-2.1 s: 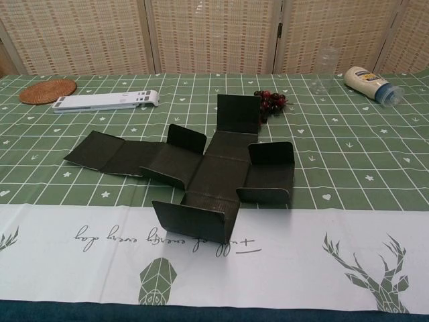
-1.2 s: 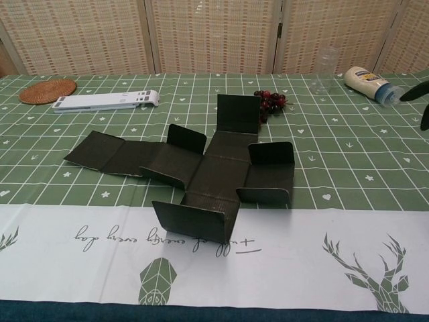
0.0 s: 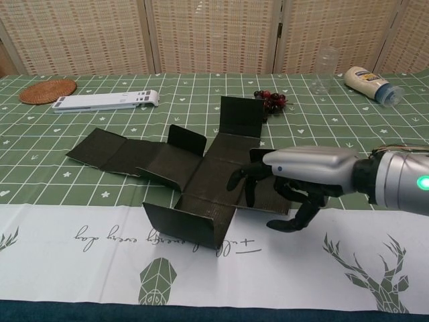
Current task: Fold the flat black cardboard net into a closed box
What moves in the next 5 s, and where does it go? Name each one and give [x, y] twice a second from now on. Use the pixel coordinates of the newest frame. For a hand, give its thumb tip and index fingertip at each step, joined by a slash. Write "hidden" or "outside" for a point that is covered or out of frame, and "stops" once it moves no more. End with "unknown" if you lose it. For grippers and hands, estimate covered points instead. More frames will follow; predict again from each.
black cardboard box net: [199, 174] [186, 189] [184, 192] [186, 191] [196, 185] [207, 180] [209, 179] [201, 181] [175, 186] [136, 193] [135, 193]
right robot hand: [267, 225]/[229, 189] [233, 221]/[188, 183] [215, 164]/[175, 138] [190, 152]/[160, 140] [199, 151]/[174, 141] [237, 141]/[204, 118] [284, 168]/[225, 117] [275, 202]/[207, 142] [219, 225]/[148, 163] [159, 211]/[94, 149] [162, 135]/[128, 117]

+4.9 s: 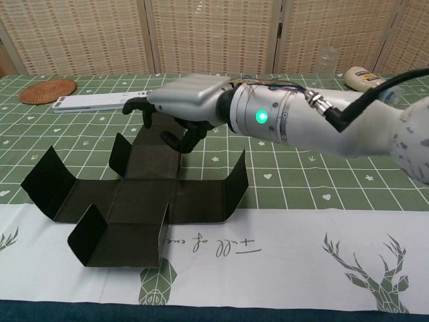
black cardboard box net: [135, 193] [135, 193] [159, 191] [197, 205] [198, 205] [198, 205] [168, 186] [158, 174] [157, 172] [157, 172] [158, 180]
right robot hand: [162, 135]/[124, 113] [166, 135]/[141, 135] [202, 146]/[182, 148] [243, 156]/[218, 164] [239, 203]/[172, 160] [220, 259]/[131, 200] [165, 239]/[89, 176] [139, 203]/[78, 128] [204, 163]/[161, 114] [223, 161]/[196, 134] [217, 165]/[207, 153]

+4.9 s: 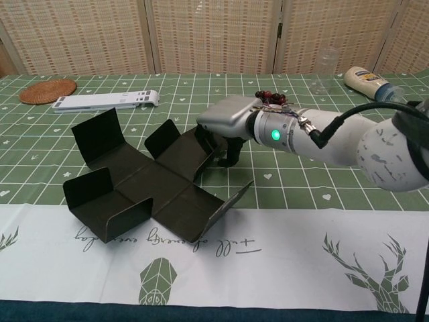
black cardboard box net: [158, 177] [156, 190] [156, 190] [156, 190] [146, 195] [118, 210] [117, 211] [118, 211] [158, 165] [192, 162] [206, 162]
right robot hand: [218, 163]/[207, 150] [212, 173]/[206, 166] [210, 176]/[206, 168] [245, 159]/[223, 138] [232, 182]/[212, 162] [204, 197]/[181, 173] [202, 191]/[176, 165] [188, 183]/[174, 173] [197, 179]/[189, 170] [216, 182]/[213, 172] [247, 183]/[195, 140]

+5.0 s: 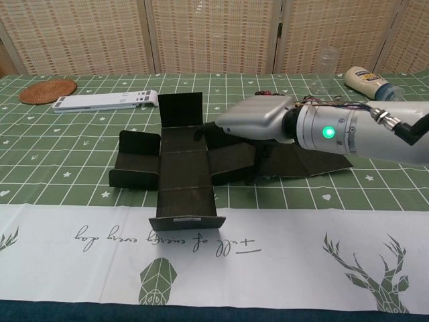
black cardboard box net: [206, 162] [207, 162] [207, 162] [207, 162] [206, 162] [206, 162] [195, 164] [178, 170] [166, 181] [159, 190] [158, 193]
right robot hand: [247, 183]/[195, 140] [271, 176]/[231, 116] [293, 175]/[255, 124] [285, 179]/[249, 131] [284, 181]/[248, 136] [284, 182]/[246, 139] [274, 181]/[239, 141] [261, 184]/[224, 141] [253, 192]/[214, 147] [250, 197]/[208, 150] [249, 198]/[208, 150]
left robot hand: outside outside outside outside outside outside outside outside [15, 170]/[58, 105] [34, 182]/[75, 118] [50, 195]/[87, 130]

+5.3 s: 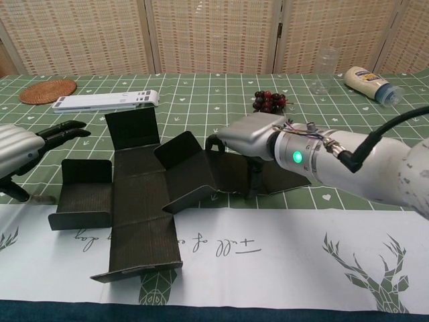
black cardboard box net: [159, 193] [160, 191] [157, 199] [154, 209] [149, 216] [140, 218] [129, 222] [129, 222] [127, 217] [126, 212] [118, 193]
right robot hand: [248, 198]/[208, 150] [245, 197]/[204, 149] [239, 193]/[191, 150] [232, 190]/[174, 153] [225, 185]/[159, 155] [218, 183]/[146, 157] [205, 181]/[128, 159] [183, 176]/[135, 163] [168, 172]/[142, 165] [165, 169]/[110, 149] [182, 141]/[116, 92]
left robot hand: [55, 201]/[90, 134] [65, 195]/[101, 117] [80, 198]/[99, 119] [87, 207]/[98, 131] [89, 218]/[105, 145] [93, 221]/[111, 156] [91, 235]/[114, 165] [92, 245]/[109, 176] [94, 248]/[105, 182] [94, 243]/[102, 183] [84, 219]/[91, 168]

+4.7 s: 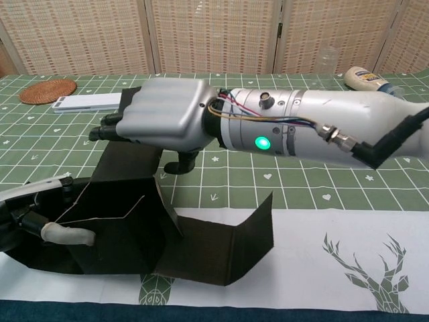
black cardboard box net: [126, 211] [112, 180] [93, 131] [78, 111] [70, 95] [88, 97] [90, 104] [99, 133] [115, 149] [128, 166] [129, 181]
right robot hand: [165, 168]/[89, 138] [194, 122]/[133, 62] [239, 121]/[182, 19] [240, 101]/[198, 0] [241, 107]/[191, 0] [180, 121]/[127, 0] [178, 124]/[118, 0] [190, 145]/[124, 38] [197, 180]/[124, 92] [192, 195]/[118, 118] [179, 202]/[99, 131]
left robot hand: [93, 239]/[101, 182] [78, 206]/[84, 159] [56, 142]/[60, 115] [46, 116]/[51, 96] [36, 98]/[37, 82] [47, 96]/[50, 80] [60, 120]/[67, 98] [78, 154]/[86, 121] [97, 177]/[106, 135] [108, 205]/[118, 150] [111, 213]/[124, 154]

